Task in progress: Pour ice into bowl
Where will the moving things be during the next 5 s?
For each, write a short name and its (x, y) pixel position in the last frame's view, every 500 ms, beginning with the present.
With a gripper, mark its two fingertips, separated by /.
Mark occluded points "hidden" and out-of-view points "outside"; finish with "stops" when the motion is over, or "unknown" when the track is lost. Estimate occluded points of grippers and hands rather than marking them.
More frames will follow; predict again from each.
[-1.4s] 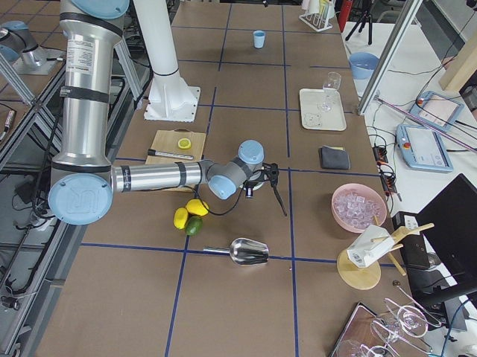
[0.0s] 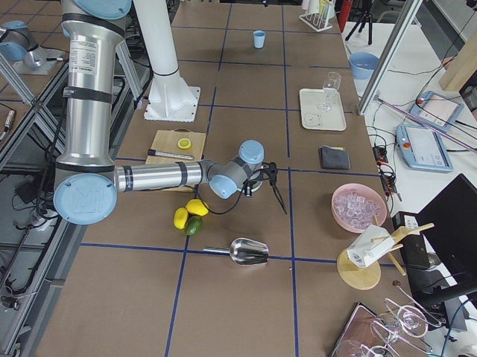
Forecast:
robot's left gripper: (269, 2)/(266, 6) (269, 2)/(267, 6) (268, 3)/(265, 8) outside outside outside outside/(259, 4) (261, 1)/(259, 6) outside/(258, 5) outside/(259, 1) outside
robot's right gripper: (247, 184)/(247, 192) (255, 175)/(255, 196) (260, 192)/(262, 215) (265, 210)/(272, 234) (264, 211)/(271, 235) (255, 210)/(261, 235) (254, 209)/(259, 234) (255, 209)/(259, 233) (256, 205)/(261, 229) stops

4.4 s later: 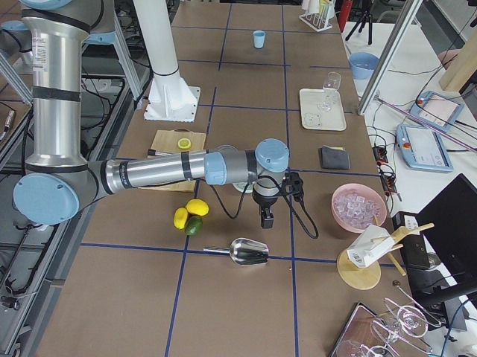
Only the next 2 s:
robot's left gripper: outside/(259, 2) outside stops
robot's right gripper: (260, 201)/(264, 225) (259, 203)/(263, 227) (259, 207)/(263, 232) (256, 211)/(258, 237) (254, 212)/(256, 238)

